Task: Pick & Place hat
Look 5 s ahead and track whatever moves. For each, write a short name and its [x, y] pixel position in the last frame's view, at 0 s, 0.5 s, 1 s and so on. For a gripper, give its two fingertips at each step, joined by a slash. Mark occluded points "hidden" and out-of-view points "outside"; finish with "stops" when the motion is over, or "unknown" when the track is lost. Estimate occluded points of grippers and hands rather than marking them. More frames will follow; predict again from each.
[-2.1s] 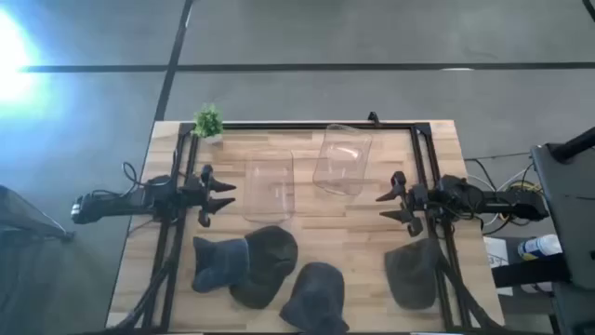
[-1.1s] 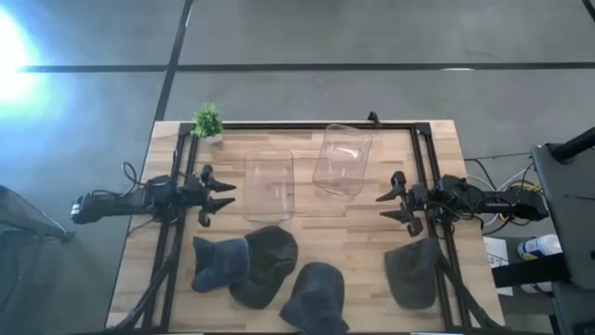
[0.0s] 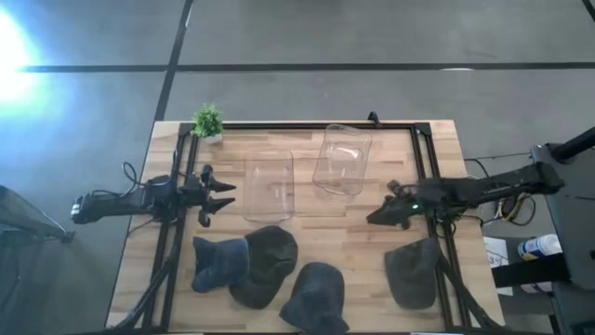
dark blue cap: [315, 299] [315, 299] [314, 301] [312, 303] [311, 265] [311, 198] [352, 151] [354, 158] [346, 164] stops
robot's left gripper: [236, 189]/[236, 200] [236, 189]/[236, 199] [236, 192]/[235, 196] [237, 193]/[235, 195] [237, 193]/[235, 195] [236, 191]/[235, 192] [236, 191]/[235, 192] [236, 189]/[235, 190] [237, 192]/[236, 193] [226, 214]/[226, 219] [212, 246]/[211, 252]
robot's right gripper: [366, 223]/[365, 219] [333, 253]/[335, 248] [325, 272]/[325, 267] [320, 285]/[320, 280] [320, 285]/[320, 285] [331, 205]/[331, 205] [372, 160]/[372, 160] [366, 163]/[366, 163] [347, 166]/[348, 166] [347, 169]/[358, 167] [324, 227]/[332, 221]

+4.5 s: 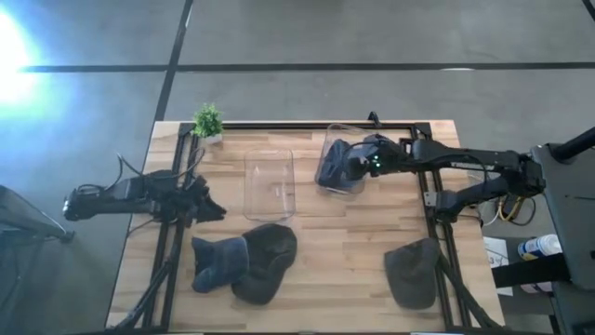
blue denim cap: [219, 263] [220, 264] [221, 265] [229, 264] [243, 262] [292, 219] [342, 176] [361, 159] [354, 161] [349, 162] [349, 162]
black cap: [264, 262] [265, 263] [266, 263] [271, 263] [281, 262] [286, 261] [292, 260] stops
robot's left gripper: [226, 214]/[226, 219] [212, 246]/[211, 252] [212, 262]/[213, 271] [230, 265]/[232, 274] [241, 259]/[243, 268] [242, 265]/[243, 276] [245, 253]/[246, 265] [253, 240]/[256, 251] [260, 233]/[264, 242] [265, 233]/[269, 240] [260, 248]/[262, 258]
robot's right gripper: [347, 169]/[358, 167] [324, 227]/[332, 221] [274, 254]/[281, 249] [248, 258]/[256, 253] [255, 258]/[259, 254] [268, 250]/[268, 250] [350, 197]/[351, 197] [370, 173]/[370, 173] [359, 174]/[359, 174] [357, 167]/[360, 169] [353, 178]/[361, 175]

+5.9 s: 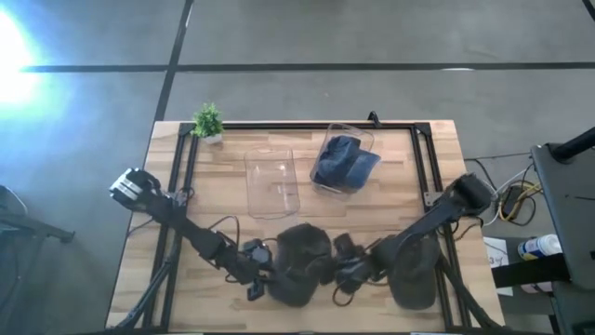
black cap: [300, 264] [306, 267] [313, 269] [314, 270] [308, 273] [305, 265] [302, 221] [284, 183] [278, 188] stops
robot's left gripper: [274, 273]/[275, 283] [302, 303]/[301, 314] [301, 275]/[300, 288] [292, 267]/[291, 278] [298, 276]/[298, 287] [297, 276]/[296, 288] [267, 253]/[268, 268] [241, 228]/[246, 240] [241, 222]/[247, 232] [248, 225]/[253, 235] [264, 235]/[268, 247]
robot's right gripper: [319, 264]/[327, 261] [309, 256]/[317, 251] [341, 286]/[349, 284] [337, 304]/[345, 303] [316, 281]/[323, 279] [316, 273]/[316, 273] [317, 221]/[317, 221] [286, 183]/[286, 183] [272, 190]/[276, 189] [291, 191]/[301, 183] [363, 264]/[374, 254]

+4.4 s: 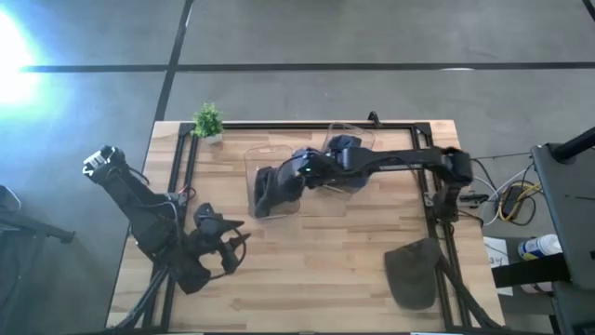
dark gray cap: [412, 274] [412, 274] [412, 274] [387, 280] [363, 283] [359, 283] [359, 282] [347, 280] [344, 278] [340, 262] [324, 236]
robot's left gripper: [244, 223]/[250, 234] [261, 231]/[266, 243] [274, 251]/[277, 264] [278, 250]/[281, 263] [289, 255]/[290, 268] [321, 280]/[320, 292] [338, 280]/[336, 292] [333, 287]/[330, 299] [336, 288]/[334, 300] [317, 259]/[318, 273] [293, 231]/[295, 245]
robot's right gripper: [285, 186]/[295, 180] [349, 246]/[361, 236] [399, 280]/[411, 270] [373, 297]/[378, 286] [336, 300]/[339, 287] [372, 333]/[382, 327] [375, 329]/[385, 323] [357, 296]/[367, 292] [347, 291]/[355, 287] [353, 277]/[353, 277] [341, 256]/[341, 256]

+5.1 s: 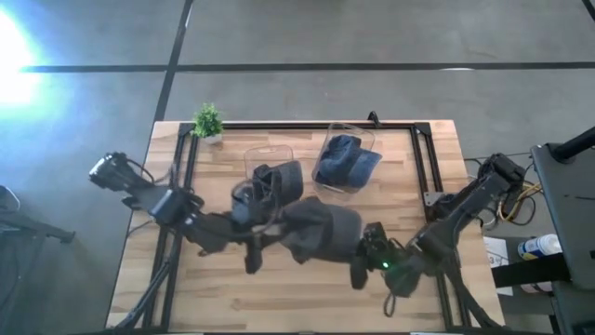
dark gray cap: [321, 230] [290, 178] [276, 181] [273, 185] stops
robot's left gripper: [283, 221]/[286, 234] [256, 203]/[260, 215] [252, 194]/[257, 205] [249, 194]/[254, 204] [251, 199]/[256, 210] [258, 212]/[261, 223] [264, 212]/[268, 222] [275, 228]/[275, 238] [274, 200]/[275, 209] [260, 185]/[260, 193] [249, 172]/[250, 178]
robot's right gripper: [335, 249]/[335, 248] [302, 195]/[302, 195] [286, 186]/[286, 185] [276, 195]/[277, 194] [285, 191]/[293, 183] [302, 222]/[309, 209] [331, 242]/[335, 230] [338, 270]/[331, 257] [351, 238]/[346, 227] [375, 232]/[368, 222] [386, 224]/[379, 214]

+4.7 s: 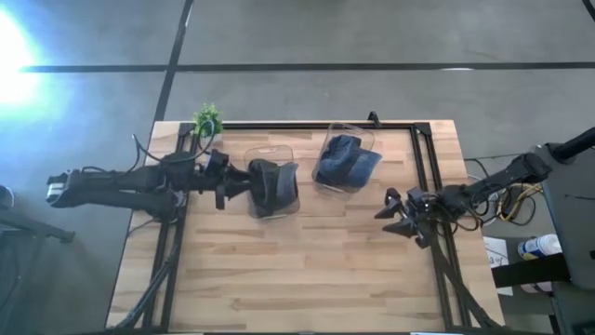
robot's left gripper: [254, 176]/[255, 184] [247, 171]/[248, 178] [243, 175]/[243, 182] [243, 180]/[243, 187] [243, 191]/[244, 197] [242, 194]/[244, 200] [242, 194]/[244, 200] [242, 194]/[244, 200] [242, 194]/[244, 200] [242, 195]/[243, 202] [236, 195]/[235, 205]
robot's right gripper: [382, 228]/[375, 218] [384, 221]/[378, 210] [382, 222]/[377, 211] [382, 222]/[377, 211] [382, 222]/[377, 211] [387, 225]/[381, 213] [383, 219]/[380, 206] stops

